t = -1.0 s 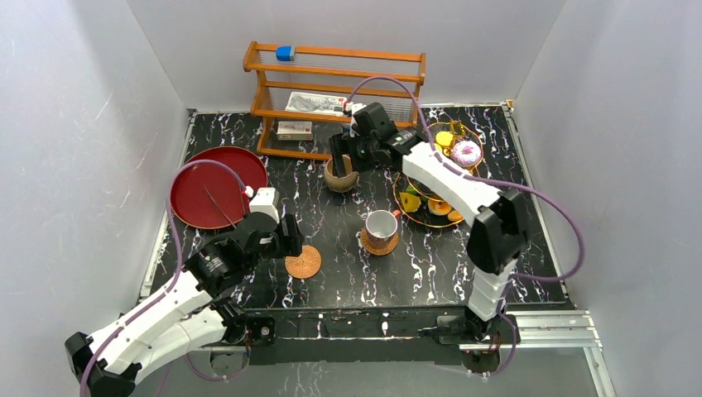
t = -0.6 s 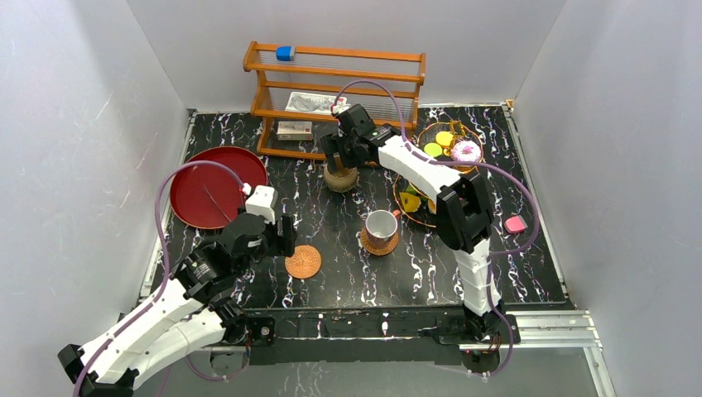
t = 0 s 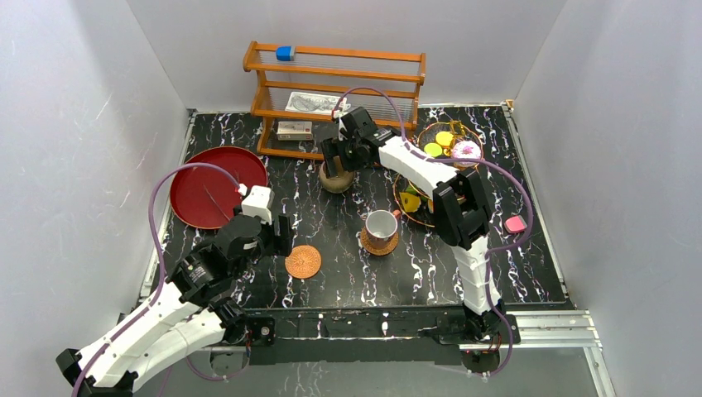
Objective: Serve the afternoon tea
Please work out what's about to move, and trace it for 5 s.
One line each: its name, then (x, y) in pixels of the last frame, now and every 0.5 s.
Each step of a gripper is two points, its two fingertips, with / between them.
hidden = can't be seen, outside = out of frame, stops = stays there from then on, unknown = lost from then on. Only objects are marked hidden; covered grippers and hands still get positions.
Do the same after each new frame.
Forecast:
tan ceramic mug: (337, 177) (322, 177) (320, 174) (320, 174) (320, 174) (320, 174) (322, 168) (332, 152) (350, 143) (360, 134) (362, 138)
round woven orange coaster: (303, 261) (303, 261) (303, 261) (303, 261) (303, 261) (303, 261) (303, 261) (306, 258) (320, 241) (339, 212) (347, 196)
robot's left gripper: (268, 224)/(293, 230) (268, 224)/(293, 230) (267, 223)/(292, 229) (266, 223)/(291, 229) (268, 224)/(290, 228) (287, 249)/(305, 249) (292, 264)/(302, 263) (300, 263)/(304, 263) (317, 243)/(320, 242) (333, 212)/(337, 212) (350, 190)/(354, 190)
robot's right gripper: (326, 176)/(351, 169) (307, 195)/(330, 185) (314, 190)/(330, 171) (340, 172)/(346, 156) (336, 181)/(340, 163) (335, 176)/(336, 171) (336, 175)/(338, 170) (345, 153)/(347, 147) (370, 149)/(373, 144) (374, 142)/(378, 137) (378, 143)/(382, 138)

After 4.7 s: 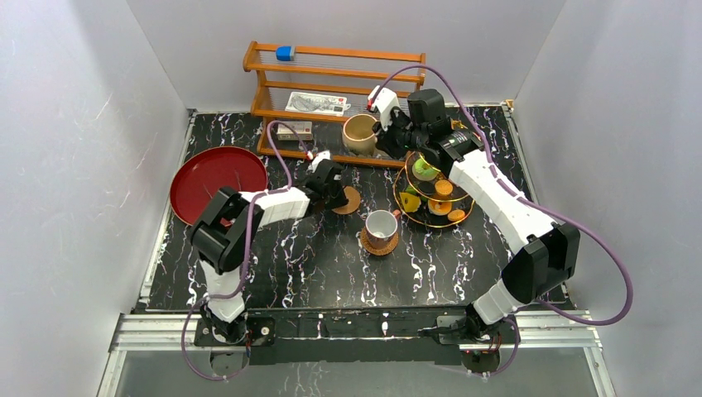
tan ceramic mug: (361, 135) (362, 139) (359, 148) (351, 166) (345, 178) (344, 179) (346, 182) stops
robot's left gripper: (341, 201)/(344, 201) (350, 190)/(355, 189) (319, 179)/(333, 173) (294, 174)/(314, 170) (270, 190)/(299, 193) (265, 188)/(294, 191) (263, 188)/(293, 191) (277, 192)/(299, 194) (286, 168)/(310, 169) (267, 160)/(297, 163) (265, 180)/(294, 181)
robot's right gripper: (376, 144)/(380, 139) (378, 145)/(382, 140) (376, 156)/(380, 151) (362, 175)/(366, 171) (359, 182)/(362, 178) (357, 185)/(360, 181) (359, 189)/(364, 182) (358, 191)/(373, 166) (371, 164)/(397, 143) (402, 171)/(435, 162) (411, 184)/(444, 180)

